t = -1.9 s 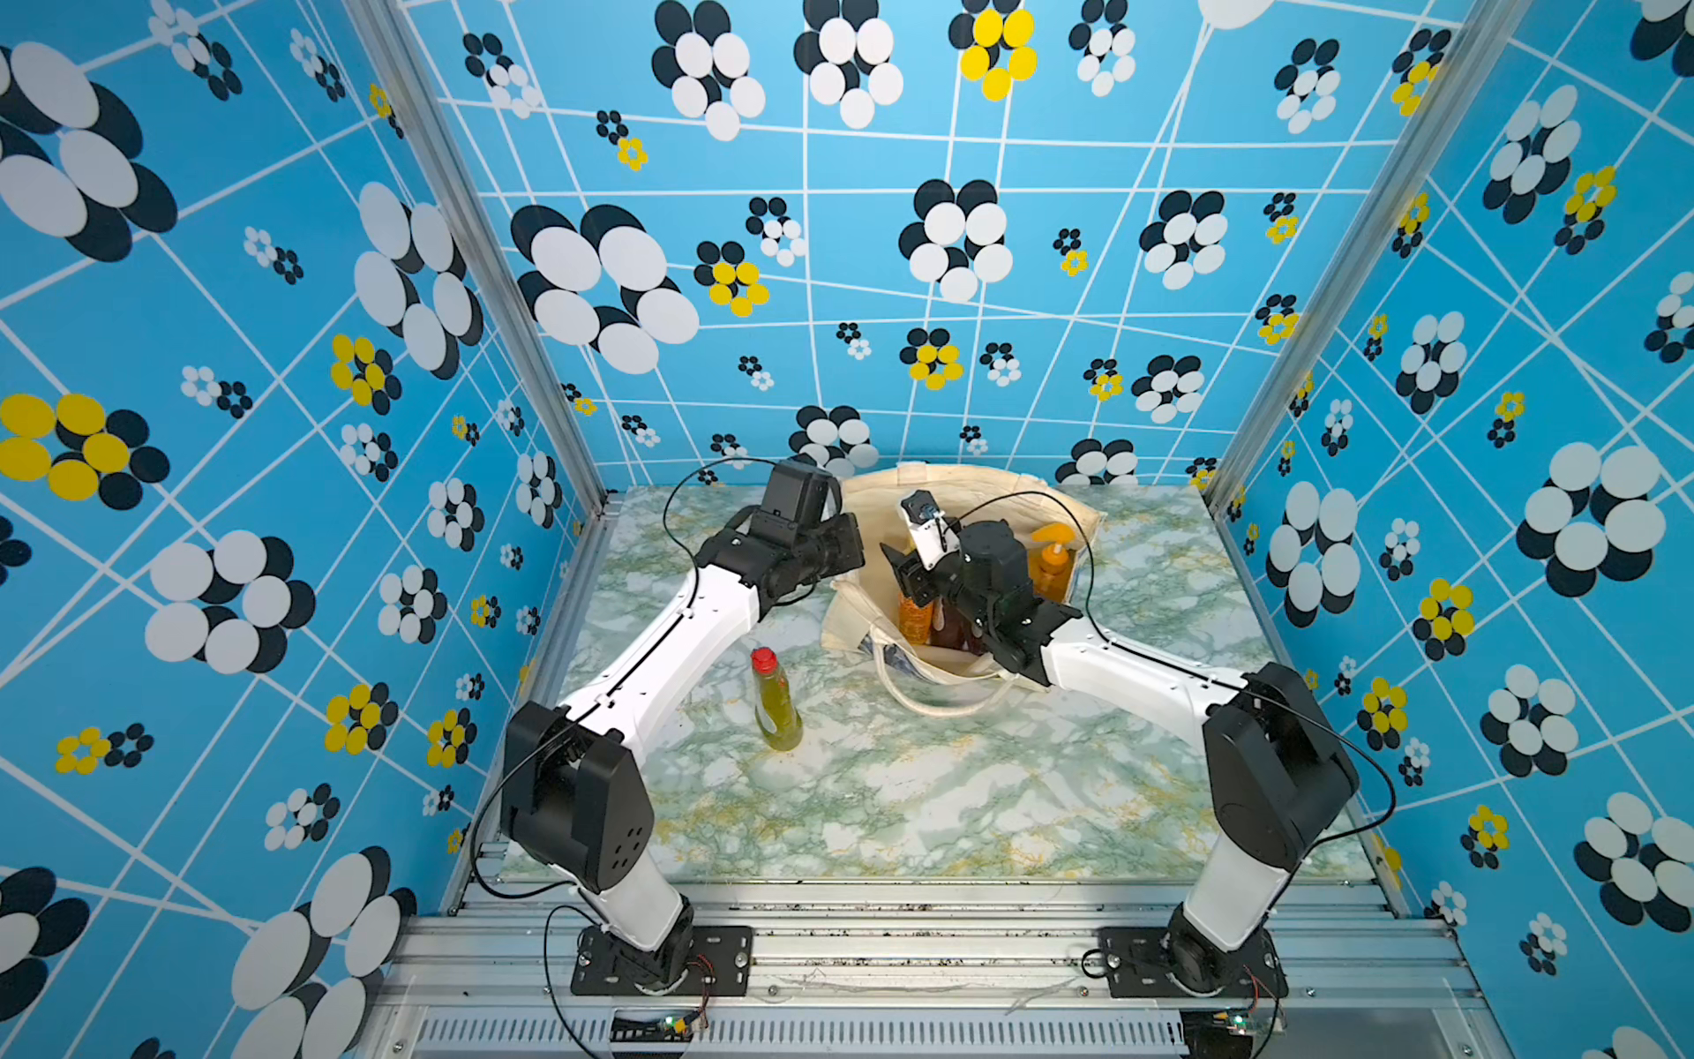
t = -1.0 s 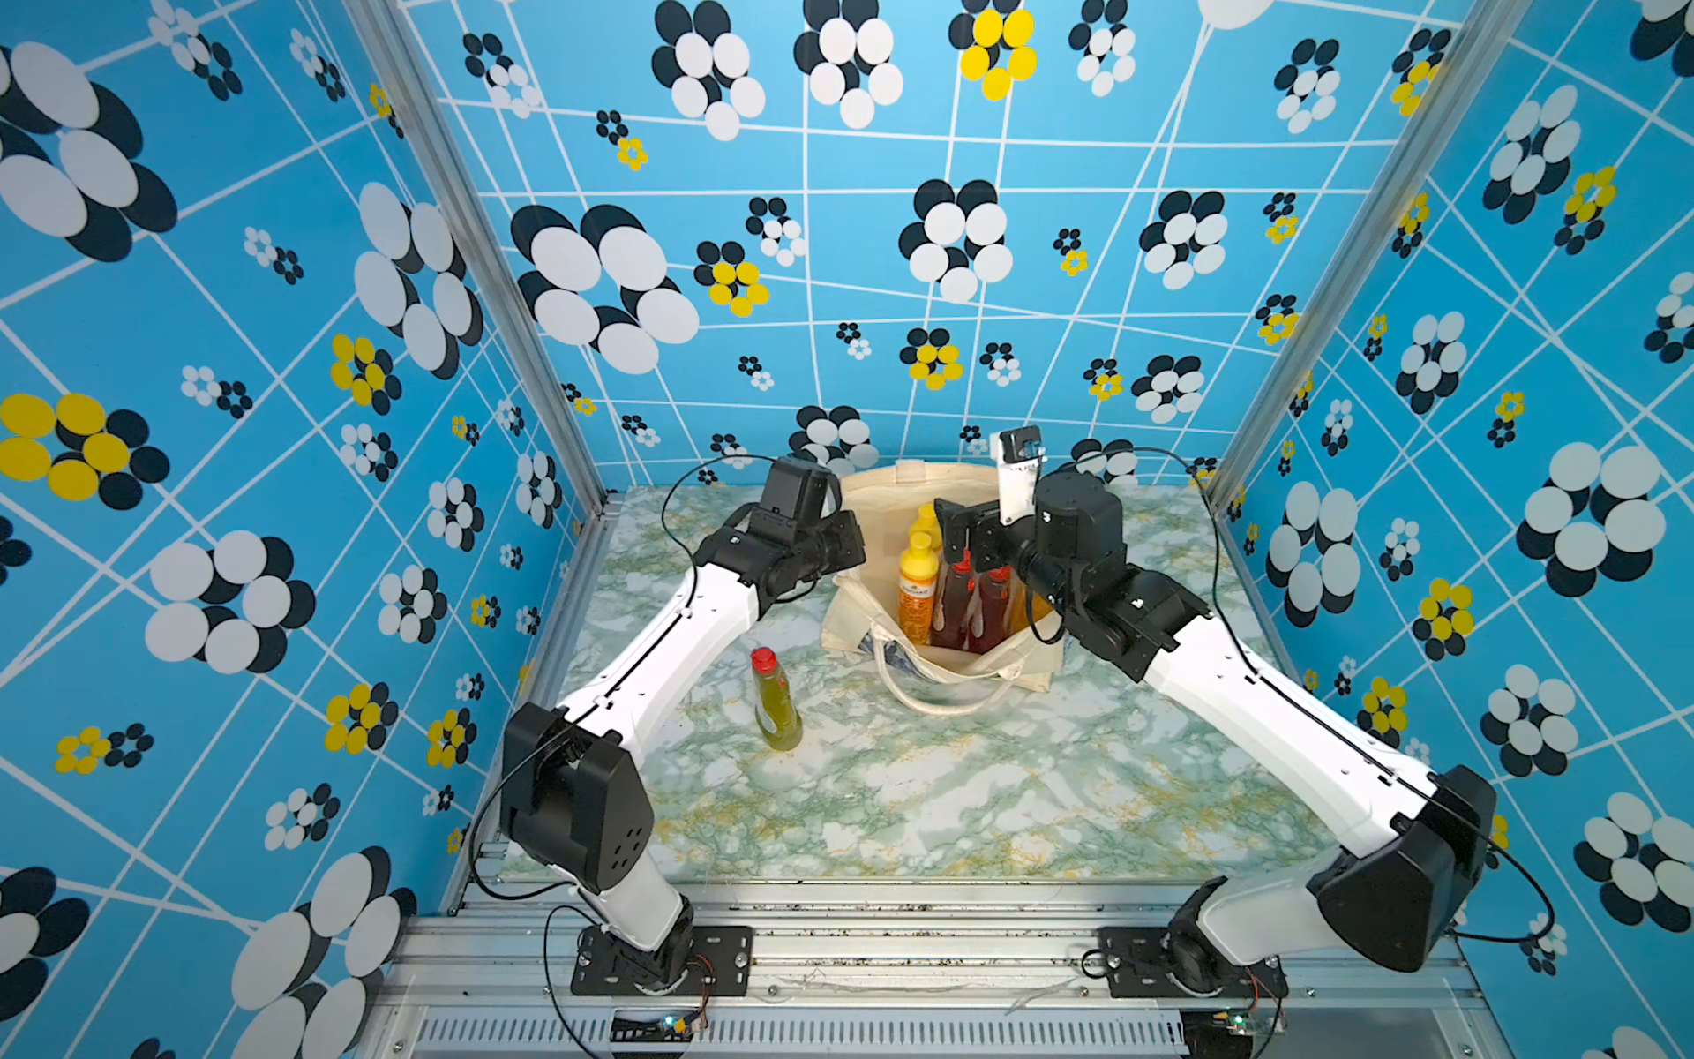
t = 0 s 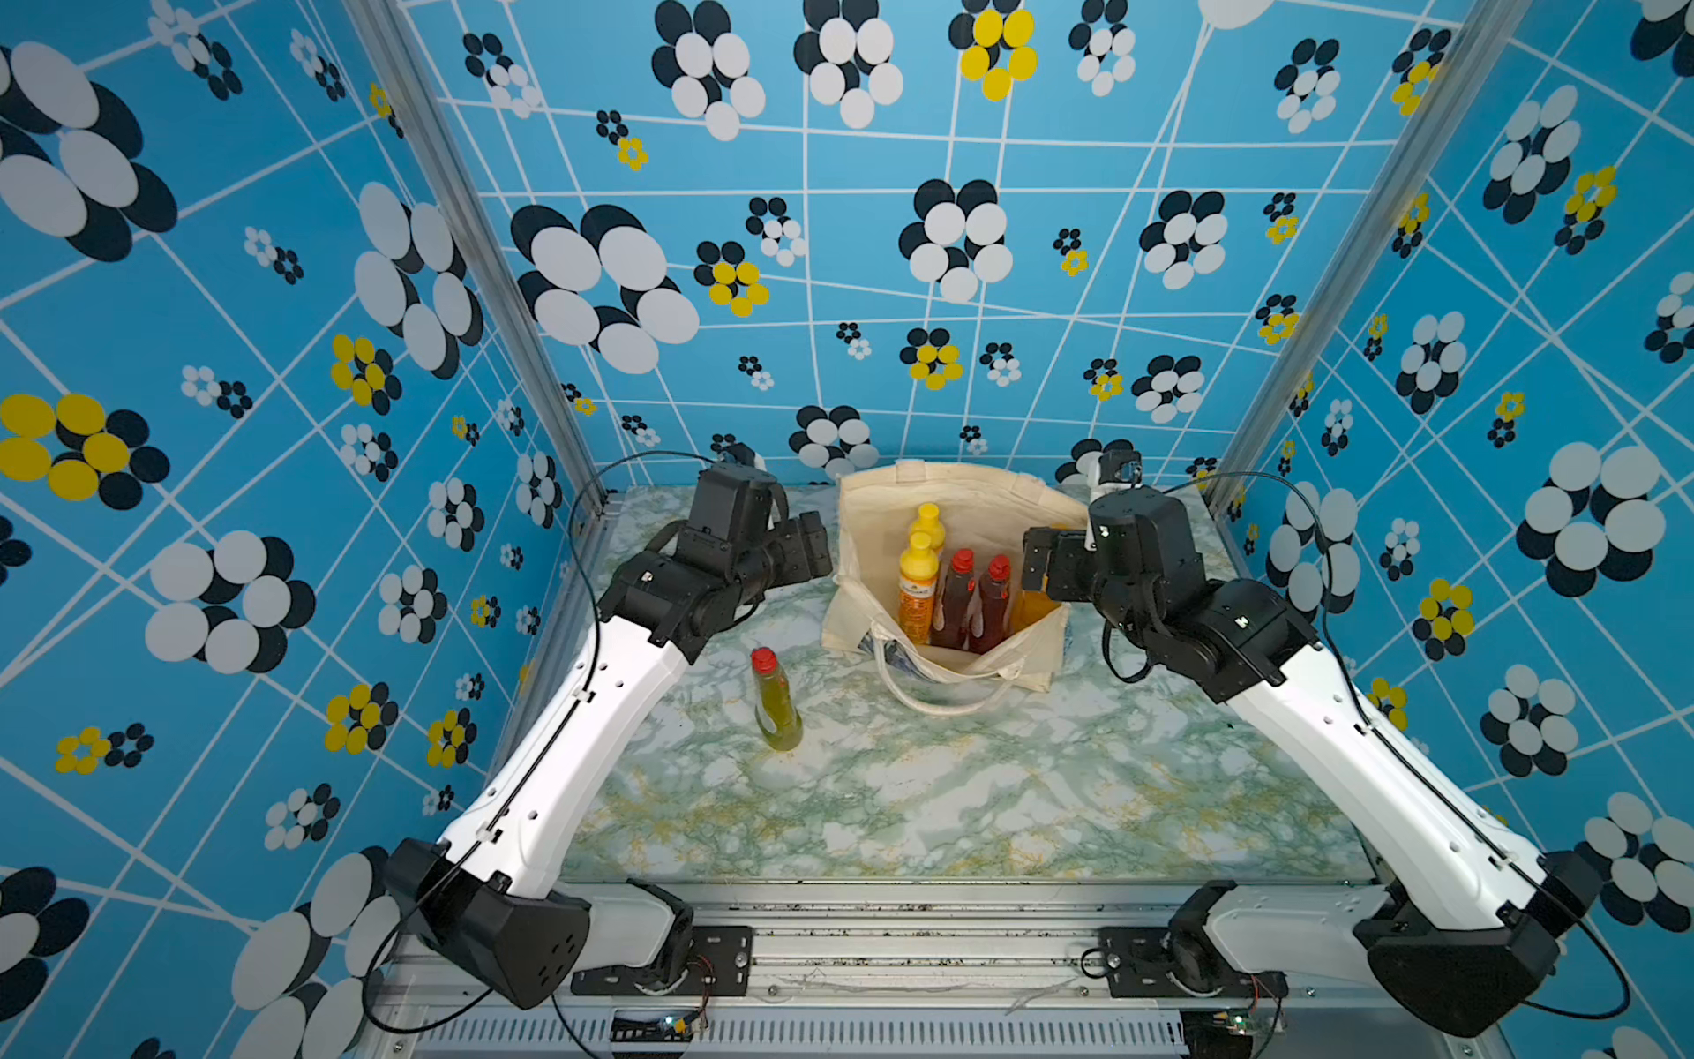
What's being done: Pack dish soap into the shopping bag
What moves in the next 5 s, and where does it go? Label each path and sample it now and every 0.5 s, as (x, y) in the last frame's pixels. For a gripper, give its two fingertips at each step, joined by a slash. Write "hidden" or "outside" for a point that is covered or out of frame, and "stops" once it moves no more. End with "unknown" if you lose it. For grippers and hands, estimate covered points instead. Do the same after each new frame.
robot's left gripper: (765, 543)/(827, 531) (714, 637)/(783, 621) (742, 664)/(804, 651) (754, 677)/(795, 671) (763, 672)/(793, 672) (744, 669)/(806, 673) (758, 660)/(805, 662) (785, 656)/(808, 656) stops

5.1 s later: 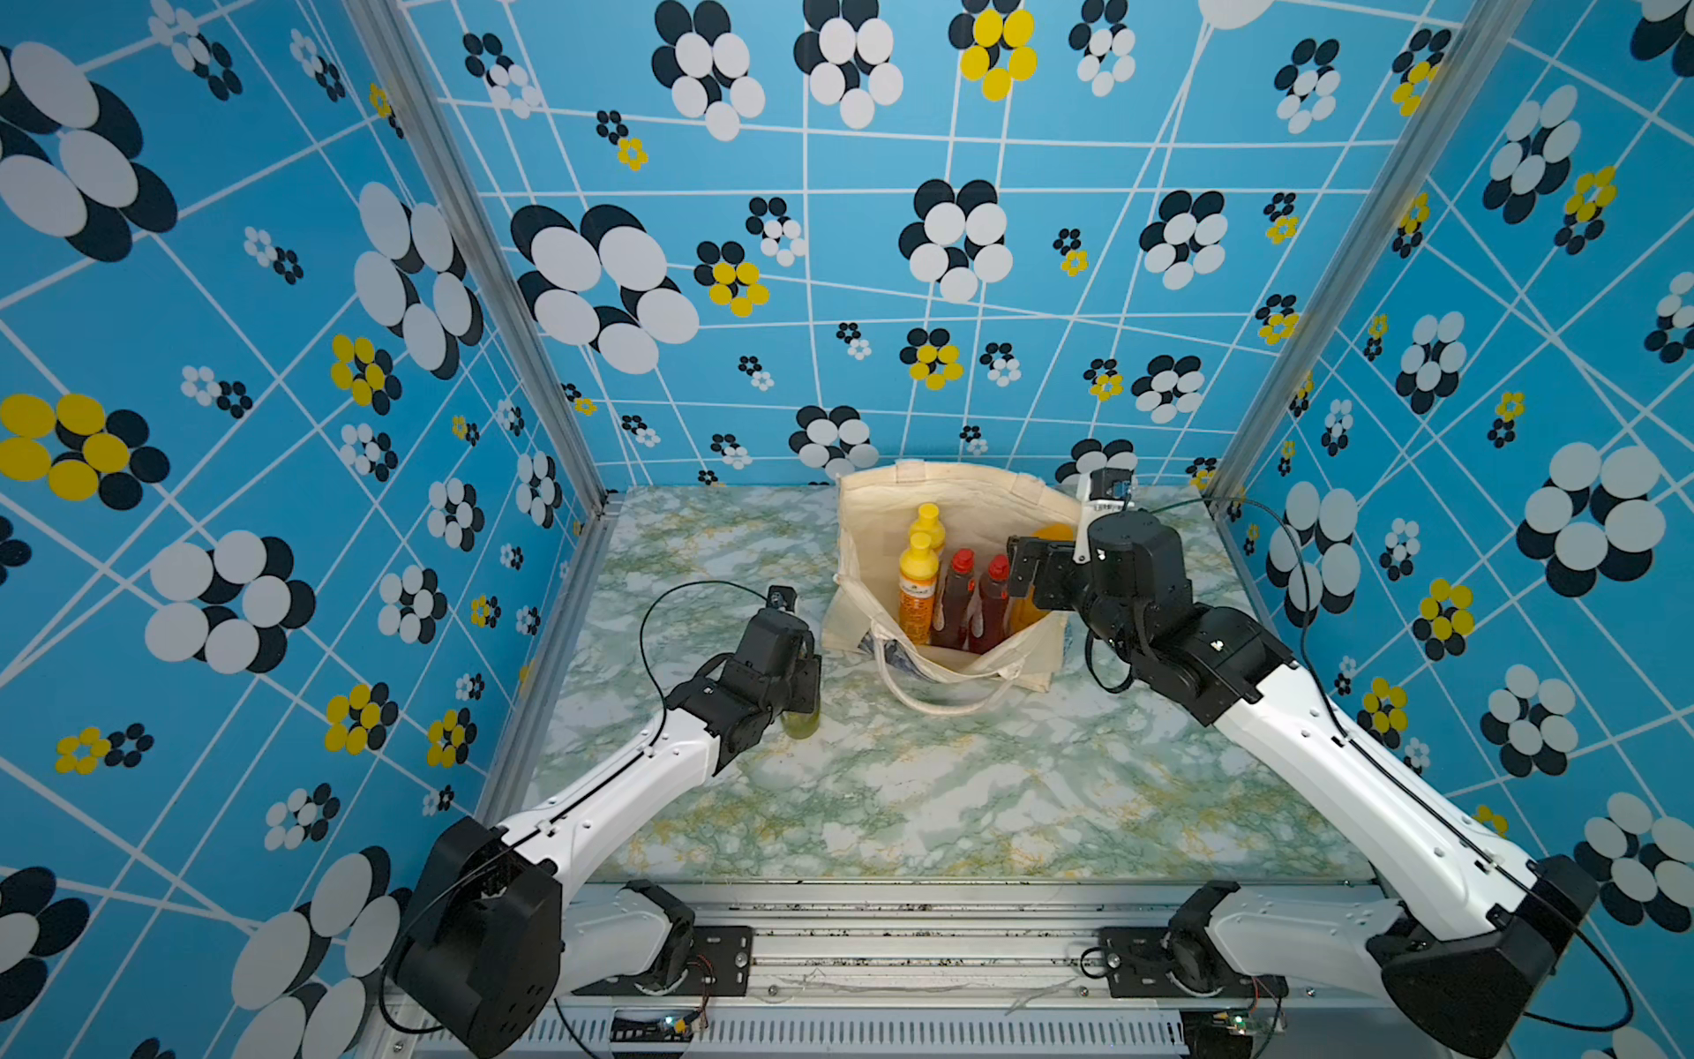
green dish soap bottle with red cap: (797, 691) (794, 691) (784, 652) (788, 544) (812, 500) (850, 498) (873, 508) (876, 522) (880, 550) (881, 562) (878, 566)
robot's left gripper: (781, 656)/(818, 661) (792, 653)/(814, 656) (778, 628)/(801, 630) (759, 501)/(788, 501) (799, 441)/(828, 442) (864, 431)/(890, 433) (879, 461)/(903, 463) (878, 470)/(902, 472) (885, 510)/(908, 513) (882, 523)/(903, 526) (877, 528)/(898, 531)

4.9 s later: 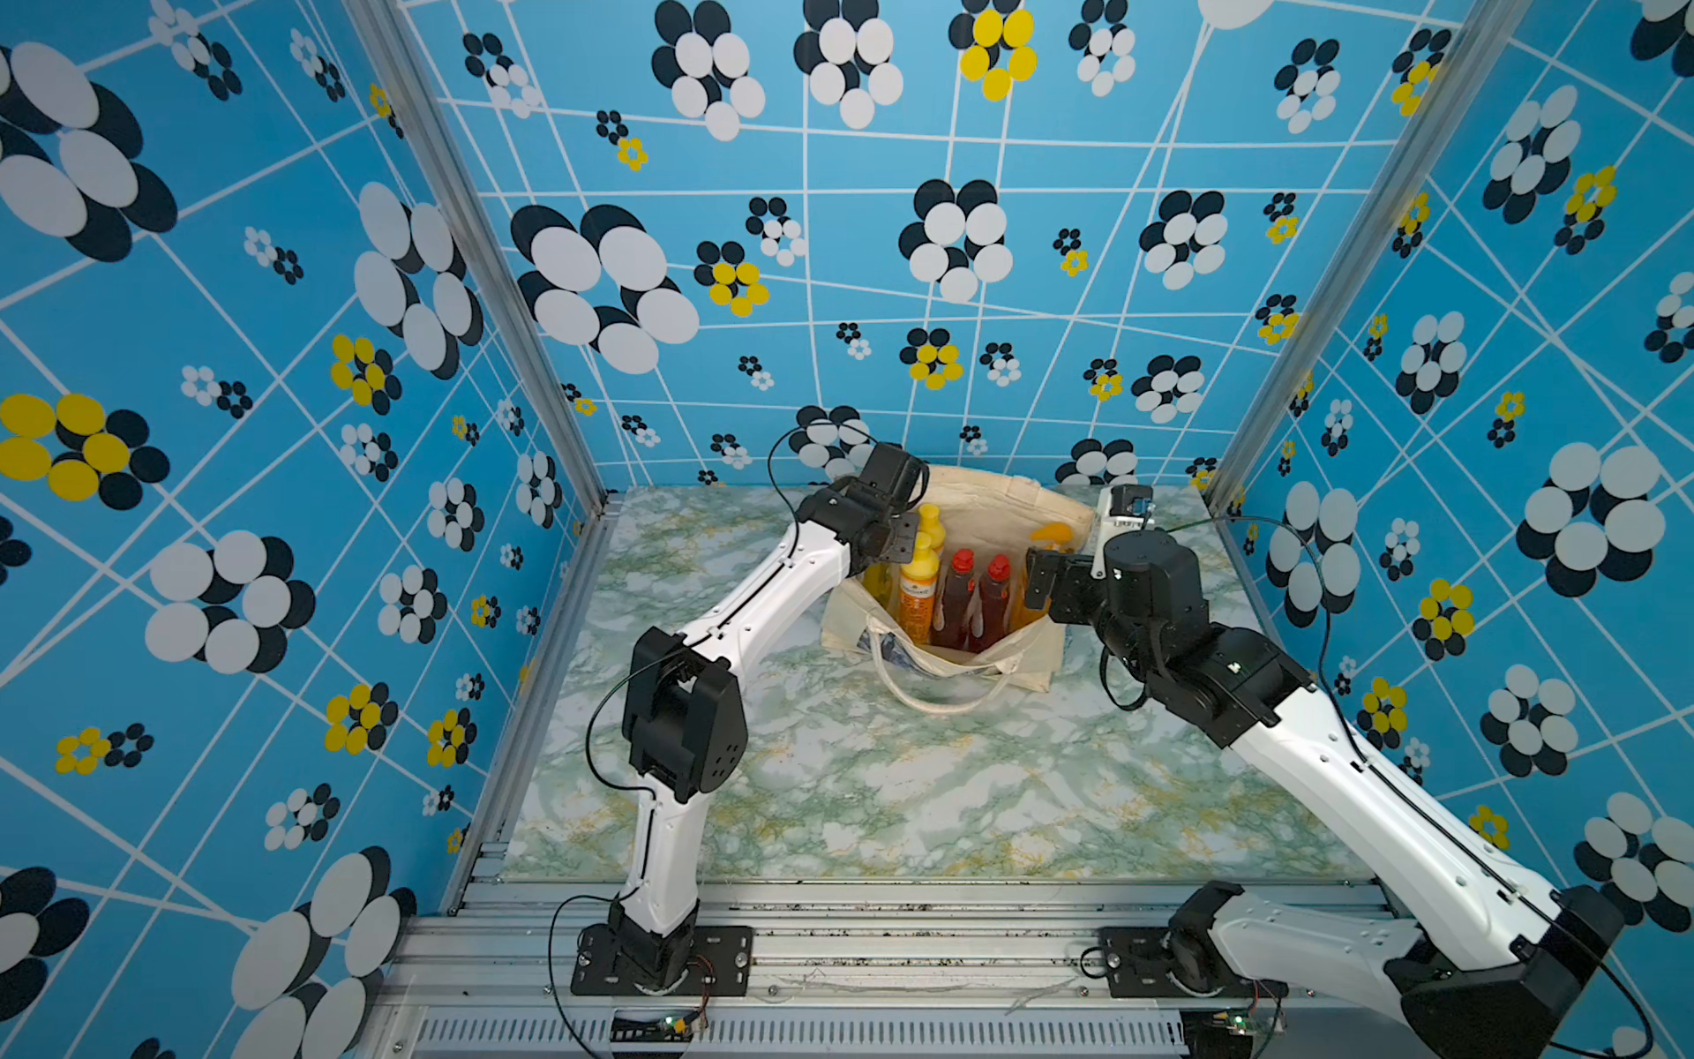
robot's left gripper: (878, 526)/(899, 529) (873, 545)/(894, 549) (870, 544)/(891, 547) (869, 551)/(890, 554) (869, 557)/(889, 560) (866, 556)/(888, 559) (861, 556)/(887, 559) (859, 541)/(889, 544) (852, 520)/(884, 522) (849, 509)/(883, 511) (862, 507)/(892, 509)

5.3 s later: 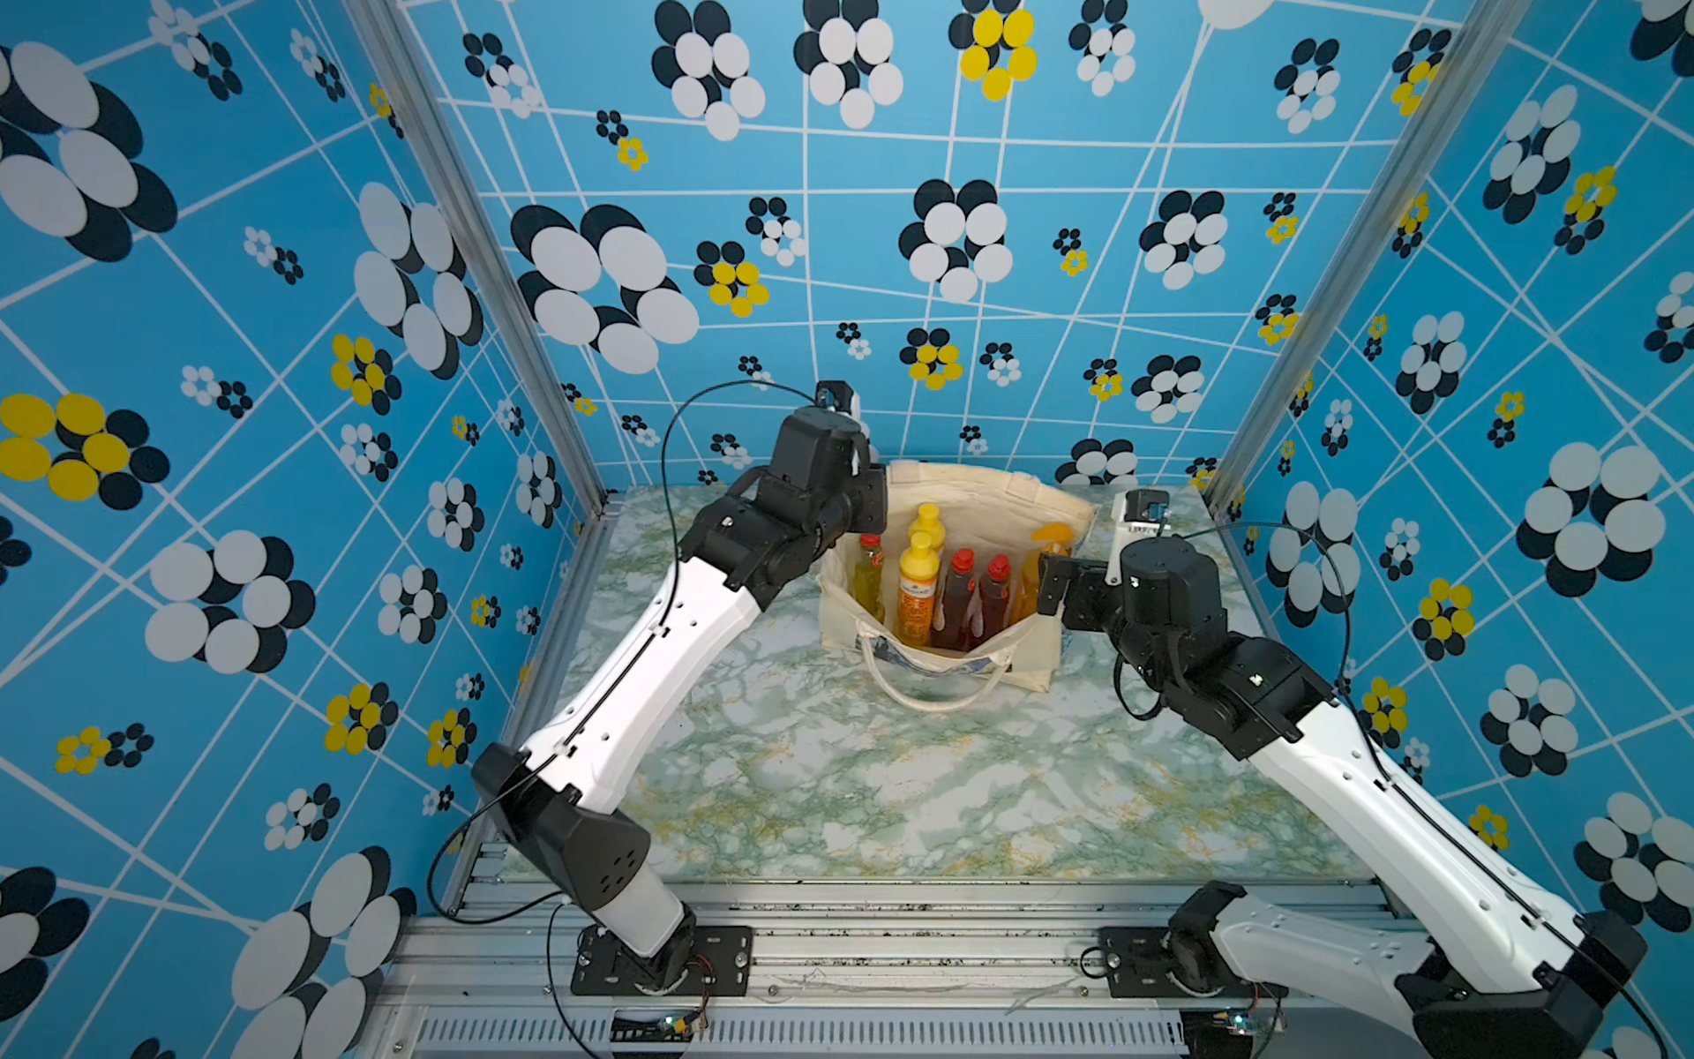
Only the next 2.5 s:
robot's left gripper: (852, 476)/(888, 478) (649, 551)/(731, 532) (652, 634)/(723, 612) (680, 650)/(748, 645) (678, 645)/(743, 645) (675, 624)/(736, 625)
robot's right gripper: (1042, 558)/(1119, 564) (1136, 575)/(1227, 589) (1162, 638)/(1246, 660) (1138, 652)/(1211, 671) (1117, 634)/(1187, 646) (1104, 639)/(1171, 646)

